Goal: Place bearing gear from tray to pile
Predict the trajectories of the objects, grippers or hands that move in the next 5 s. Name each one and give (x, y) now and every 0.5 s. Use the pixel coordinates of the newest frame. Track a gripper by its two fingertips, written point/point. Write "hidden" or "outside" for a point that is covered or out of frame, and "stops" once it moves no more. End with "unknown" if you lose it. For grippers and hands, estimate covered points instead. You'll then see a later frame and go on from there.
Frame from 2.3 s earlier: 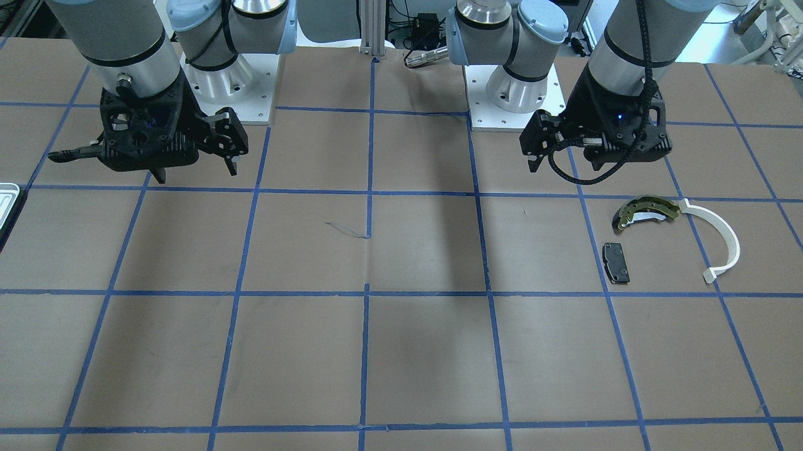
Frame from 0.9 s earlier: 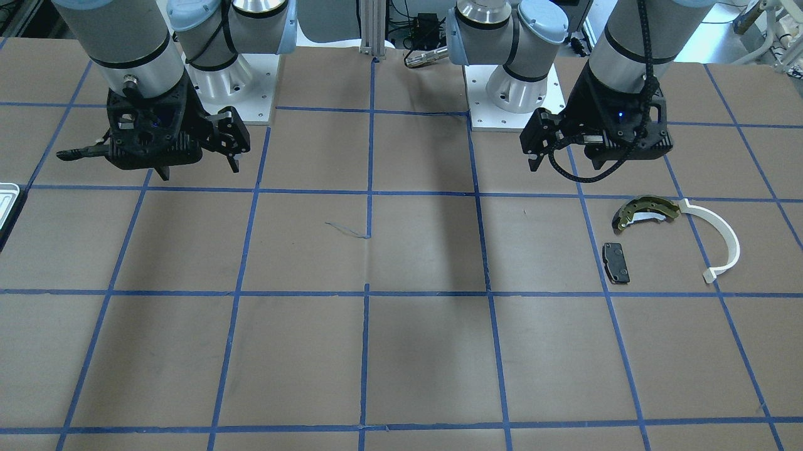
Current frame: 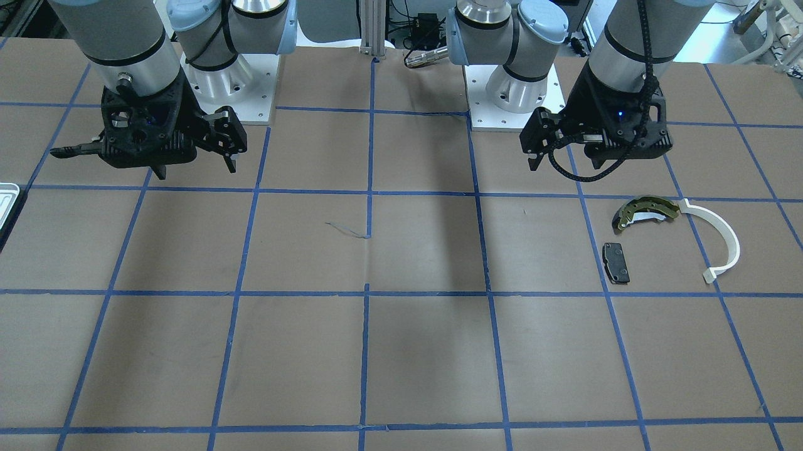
robot's right gripper: (231, 168)/(167, 174) (185, 170)/(118, 171) (7, 156)/outside outside outside outside outside outside outside outside outside

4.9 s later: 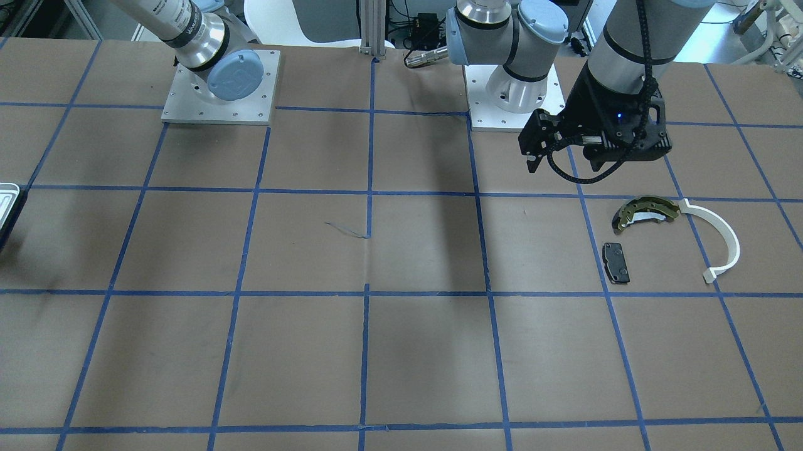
robot's left gripper: (589, 167)/(532, 169) (589, 167)/(531, 168) (589, 166)/(532, 167) (589, 166)/(532, 167) (590, 165)/(532, 166) (589, 168)/(532, 169) (583, 188)/(527, 189) (502, 241)/(450, 240) (437, 265)/(390, 260) (425, 271)/(381, 266) (420, 268)/(381, 264)
robot's right gripper: outside outside (90, 287)/(79, 294) (261, 290)/(250, 294) (377, 263)/(367, 265) (403, 255)/(384, 257) (350, 271)/(301, 280) (159, 278)/(99, 296) (10, 247)/outside outside outside

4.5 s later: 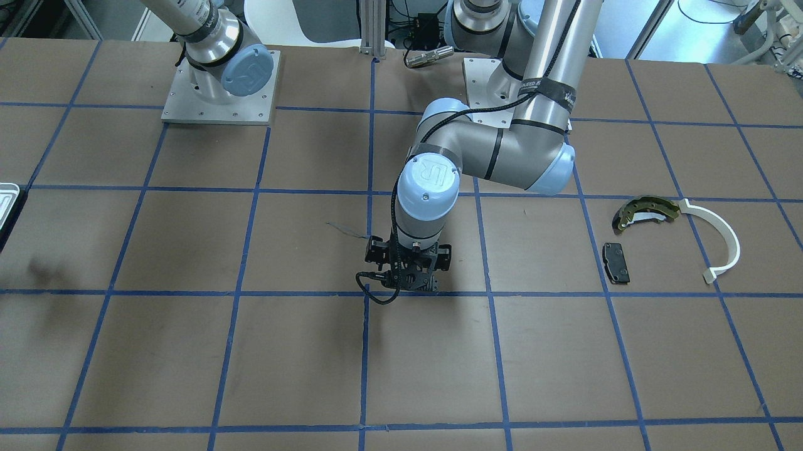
robot's left gripper: (425, 271)/(381, 266) (420, 269)/(381, 264) (415, 268)/(385, 264) (408, 268)/(392, 266) (416, 269)/(405, 268) (534, 269)/(521, 267) (650, 261)/(637, 260) (676, 262)/(665, 262) (661, 261)/(650, 260) (656, 259)/(646, 259) (657, 260)/(643, 259)
robot's right gripper: outside outside outside outside outside outside outside (42, 257)/(26, 259) (230, 256)/(217, 256) (357, 258)/(345, 259) (401, 244)/(386, 246)

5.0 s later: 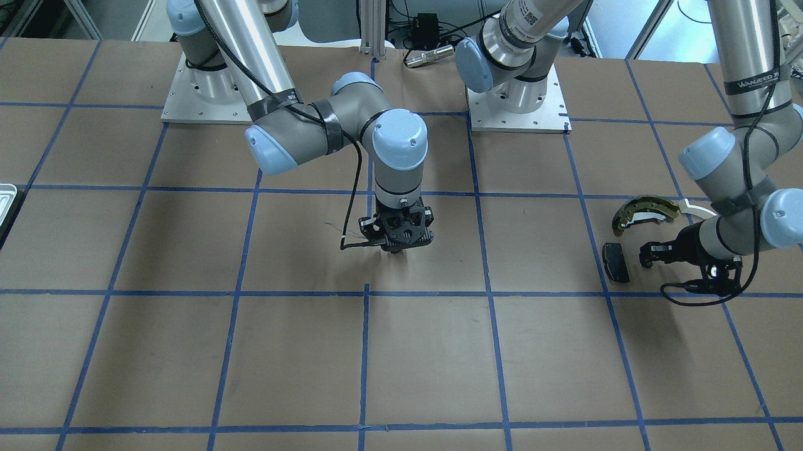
robot's left gripper: (659, 260)/(642, 259) (686, 268)/(643, 268) (589, 286)/(540, 287) (468, 264)/(421, 261) (434, 241)/(391, 241) (424, 239)/(384, 241) (417, 242)/(388, 244) (413, 244)/(392, 246) (411, 253)/(401, 254) (496, 277)/(484, 279) (625, 273)/(613, 275)
robot's right gripper: (402, 243)/(386, 246) (385, 250)/(337, 258) (283, 209)/(217, 218) (241, 163)/(173, 165) (217, 163)/(151, 162) (206, 174)/(138, 173) stops

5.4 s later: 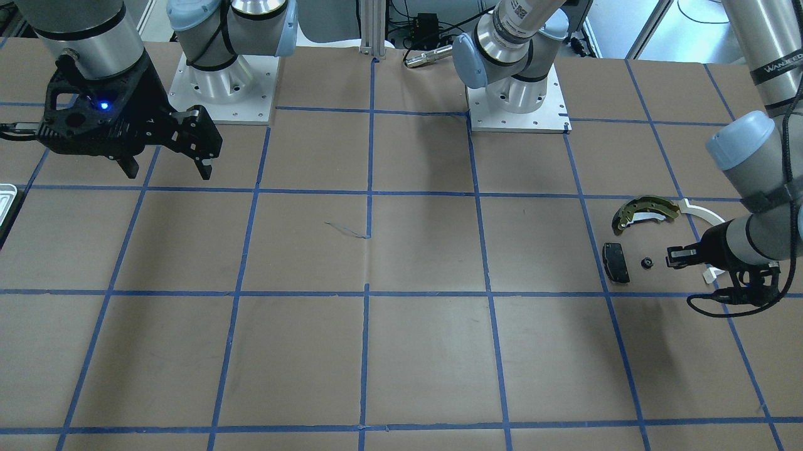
robot's left gripper: (678, 262)/(667, 263) (686, 270)/(675, 270) (675, 268)/(665, 267) (666, 266)/(656, 265) (667, 260)/(649, 258) (718, 251)/(676, 245) (718, 258)/(666, 247) (654, 244)/(596, 236) (595, 207)/(538, 199) (576, 170)/(520, 164) (570, 164)/(515, 156)

